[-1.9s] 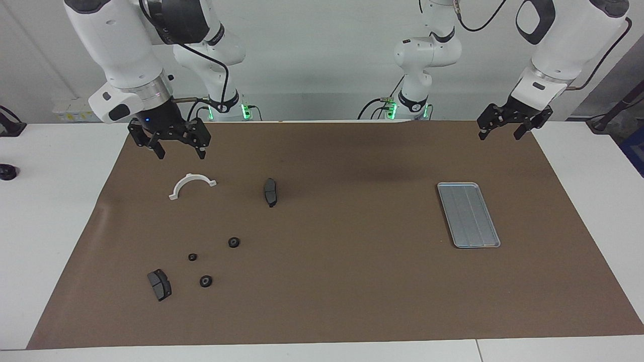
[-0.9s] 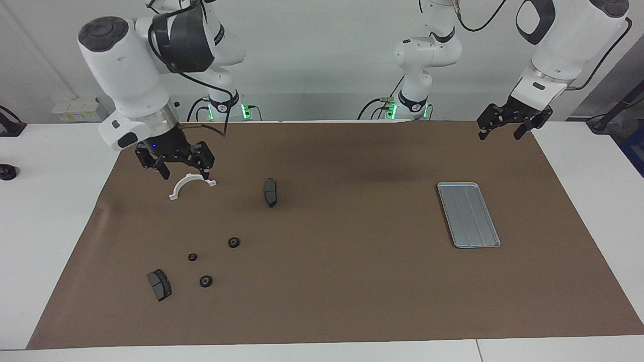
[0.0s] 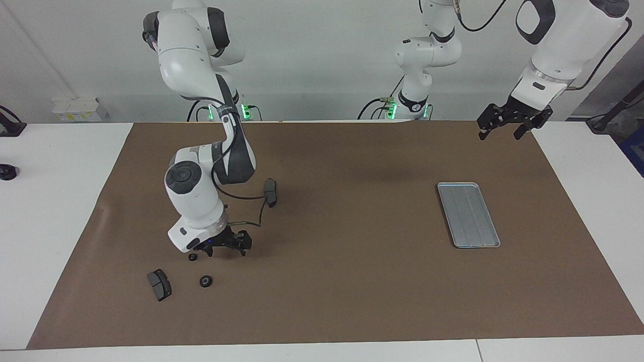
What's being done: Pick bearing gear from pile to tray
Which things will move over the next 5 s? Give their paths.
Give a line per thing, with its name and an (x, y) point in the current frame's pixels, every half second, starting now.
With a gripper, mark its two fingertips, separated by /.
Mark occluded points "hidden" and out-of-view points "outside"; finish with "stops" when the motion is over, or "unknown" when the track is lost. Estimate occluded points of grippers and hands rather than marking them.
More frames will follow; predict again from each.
black bearing gear: (233, 242) (233, 242) (233, 242) (238, 244) (287, 234) (348, 222) (383, 217) (389, 223) (387, 230) stops
robot's right gripper: (214, 254)/(244, 254) (222, 246)/(244, 247) (228, 243)/(240, 243) (230, 243)/(240, 244) (283, 235)/(294, 233) (340, 226)/(351, 221) (379, 222)/(389, 217) (379, 217)/(404, 207) (323, 236)/(355, 230) (205, 269)/(240, 265) (169, 285)/(201, 283)

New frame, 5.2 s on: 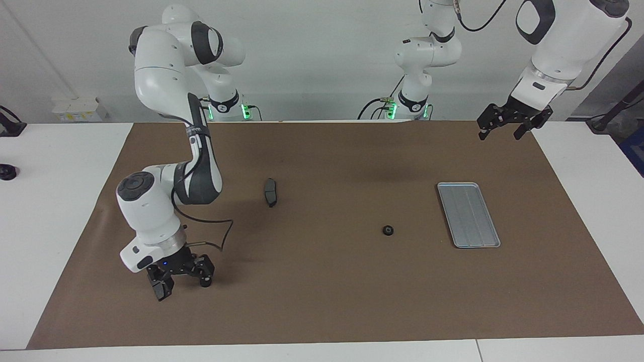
black bearing gear: (205, 282) (205, 282) (205, 282) (214, 281) (297, 264) (346, 242) (370, 221) (377, 213) stops
robot's left gripper: (480, 139)/(513, 138) (480, 139)/(513, 138) (480, 139)/(513, 138) (480, 139)/(513, 138) (480, 139)/(513, 138) (480, 139)/(513, 138) (480, 139)/(513, 138) (480, 139)/(513, 138) (481, 144)/(514, 142) (419, 192)/(447, 188) (372, 218)/(396, 211)
robot's right gripper: (179, 287)/(211, 284) (188, 282)/(217, 280) (194, 282)/(209, 281) (208, 281)/(219, 279) (288, 269)/(300, 266) (354, 236)/(365, 232) (374, 212)/(384, 209) (361, 210)/(383, 205) (321, 231)/(344, 228) (248, 258)/(273, 256) (179, 270)/(204, 270)

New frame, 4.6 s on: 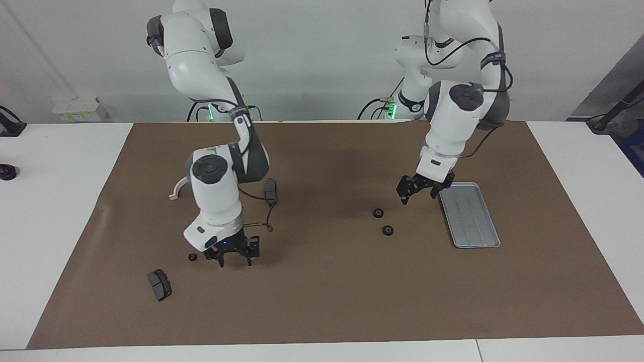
black bearing gear: (377, 213) (377, 213) (377, 213) (388, 210) (422, 201) (453, 196) (462, 199) (458, 203) stops
small black bearing gear: (192, 257) hidden hidden (192, 257) (192, 257) (228, 256) (295, 241) (359, 218) (369, 211) stops
robot's left gripper: (403, 204)/(429, 198) (369, 219)/(389, 213) (368, 217)/(383, 213) (378, 219)/(387, 216) (430, 200)/(439, 197) (471, 199)/(480, 197) (454, 202)/(465, 200) (457, 202)/(482, 198) (469, 186)/(496, 181) (418, 201)/(443, 192) (380, 228)/(403, 218)
robot's right gripper: (225, 264)/(251, 263) (173, 269)/(198, 270) (176, 263)/(196, 264) (184, 258)/(199, 259) (188, 258)/(195, 258) (217, 260)/(225, 260) (296, 246)/(303, 243) (357, 221)/(364, 218) (358, 213)/(374, 205) (326, 219)/(349, 212) (237, 201)/(264, 198)

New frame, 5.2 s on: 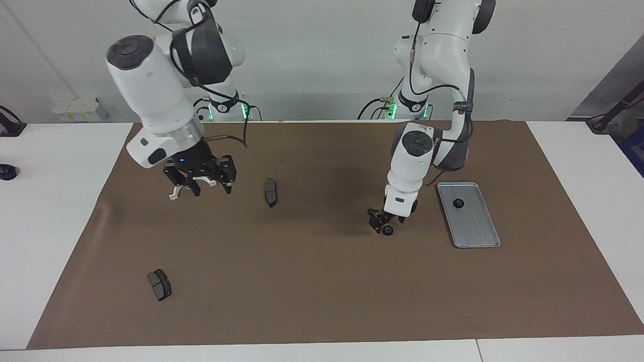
black bearing gear: (387, 230) (387, 230) (388, 230) (419, 221) (449, 213) (479, 204) (472, 205) stops
robot's left gripper: (376, 232)/(398, 222) (381, 234)/(389, 230) (381, 234)/(391, 230) (386, 235)/(395, 231) (458, 212)/(468, 209) (477, 206)/(485, 203) (465, 206)/(479, 201) (457, 201)/(482, 192) (387, 213)/(409, 202) (363, 218)/(381, 208) (365, 216)/(374, 211)
robot's right gripper: (203, 194)/(231, 192) (138, 157)/(170, 157) (129, 150)/(164, 152) stops

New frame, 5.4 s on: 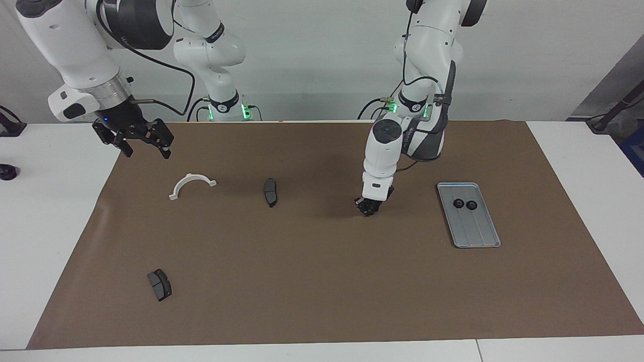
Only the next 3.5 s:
small black bearing gear: (370, 212) (370, 212) (392, 214) (459, 213) (469, 218) stops
robot's left gripper: (364, 215)/(373, 211) (365, 215)/(371, 212) (411, 215)/(416, 212) (471, 213)/(478, 211) (460, 219)/(468, 218) (465, 207)/(492, 203) (468, 173)/(500, 171) (467, 145)/(500, 144)

